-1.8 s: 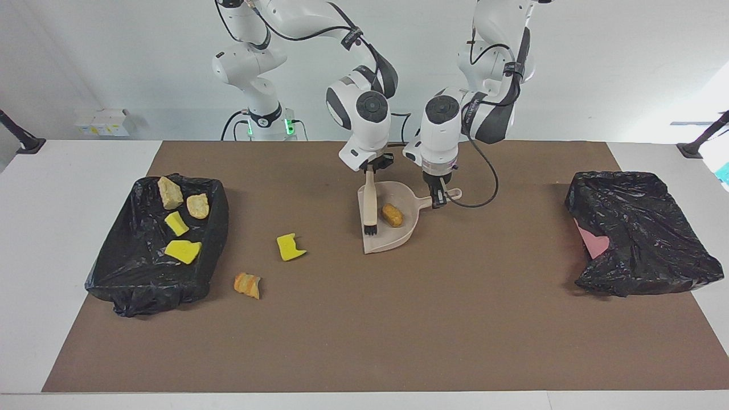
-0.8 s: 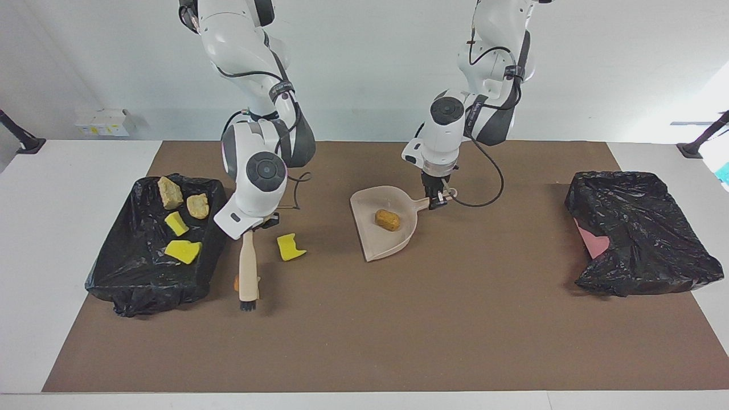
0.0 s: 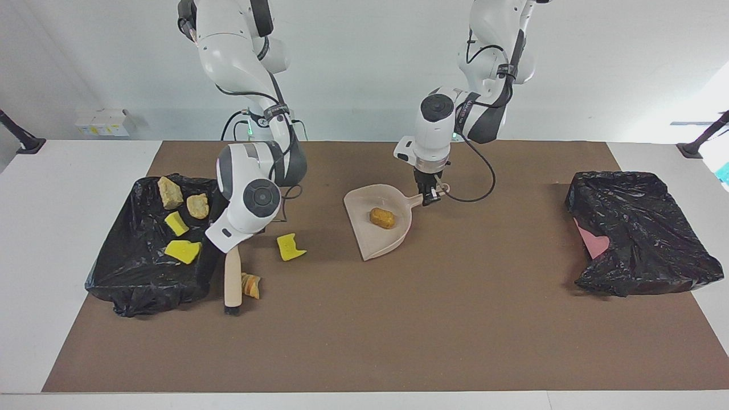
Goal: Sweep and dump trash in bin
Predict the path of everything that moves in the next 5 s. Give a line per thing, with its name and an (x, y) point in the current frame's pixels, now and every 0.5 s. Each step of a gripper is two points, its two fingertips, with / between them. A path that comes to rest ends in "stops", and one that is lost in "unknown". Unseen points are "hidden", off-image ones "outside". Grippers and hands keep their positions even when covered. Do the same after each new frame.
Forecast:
beige hand brush: (232, 273) (260, 261) (335, 223) (352, 215) (340, 202) (357, 184) (372, 167) (379, 156) (376, 154) stops
beige dustpan: (382, 219) (378, 215) (378, 215) (378, 215) (390, 224) (418, 233) (464, 228) (512, 220) (562, 208) (621, 200) (671, 198)
yellow sponge piece: (290, 247) (290, 247) (347, 212) (363, 203) (372, 210) (398, 218) (442, 210) (489, 200) (539, 188) (594, 181) (640, 180)
croissant piece: (247, 285) (268, 276) (348, 236) (369, 228) (378, 236) (405, 245) (451, 239) (498, 230) (551, 217) (610, 210) (654, 210)
brown oval nugget: (383, 218) (379, 214) (379, 214) (383, 213) (394, 222) (420, 230) (467, 226) (514, 219) (564, 207) (624, 197) (671, 194)
robot's left gripper: (421, 197)/(425, 205) (417, 192)/(421, 200) (418, 192)/(422, 200) (418, 193)/(422, 200) (431, 204)/(435, 212) (462, 213)/(467, 222) (513, 210)/(518, 219) (558, 205)/(563, 215) (612, 193)/(619, 202) (674, 174)/(682, 182) outside
robot's right gripper: (228, 233)/(237, 234) (266, 216)/(274, 216) (321, 193)/(328, 191) (333, 184)/(341, 182) (327, 169)/(335, 168) (350, 153)/(358, 153) (371, 136)/(378, 136) (372, 133)/(379, 133) (369, 132)/(380, 132) (368, 140)/(386, 141) (332, 173)/(363, 175)

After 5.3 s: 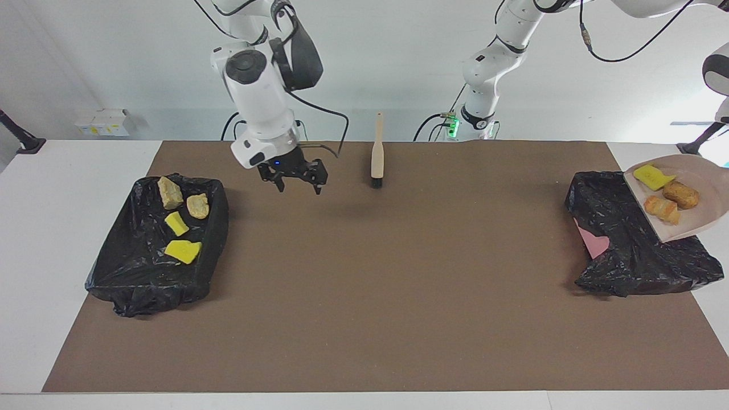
beige dustpan: (685, 195) (693, 190) (698, 174) (680, 173) (688, 165) (606, 188) (543, 207) (500, 215) (453, 219) (417, 227) (373, 246)
yellow sponge piece: (653, 177) (650, 184) (640, 193) (639, 192) (639, 192) hidden (639, 192) stops
croissant piece: (662, 210) (632, 227) stops
brown oval nugget: (680, 194) (659, 210) (657, 217) stops
robot's left gripper: outside outside outside outside (725, 110)/outside (639, 137)/(651, 144) (559, 153)/(571, 157) (506, 166)/(518, 168) (442, 170)/(454, 172) (397, 187)/(408, 188) (367, 204)/(377, 205)
robot's right gripper: (280, 190)/(314, 192) (194, 149)/(235, 154) (177, 115)/(218, 122) (170, 112)/(211, 120) (169, 109)/(210, 116) (170, 115)/(212, 119) (176, 124)/(219, 126) stops

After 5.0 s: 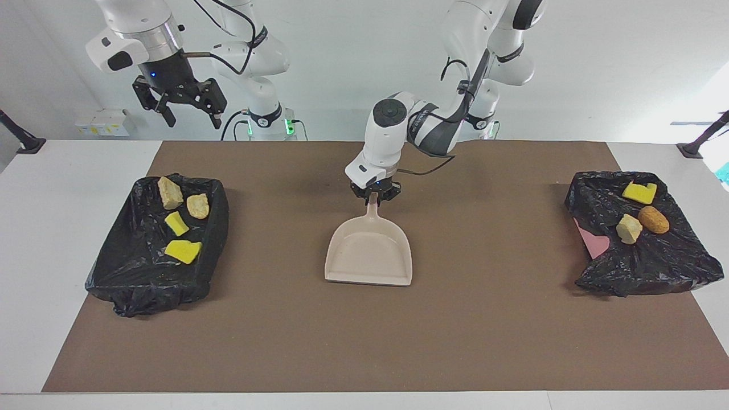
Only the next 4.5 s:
robot's left gripper: (366, 204)/(376, 205) (366, 201)/(389, 202) (412, 210)/(443, 206) (465, 227)/(495, 219) (503, 227)/(536, 224) (506, 221)/(540, 218) (523, 209)/(560, 210) (558, 187)/(596, 188) (562, 166)/(601, 167) (567, 162)/(606, 162)

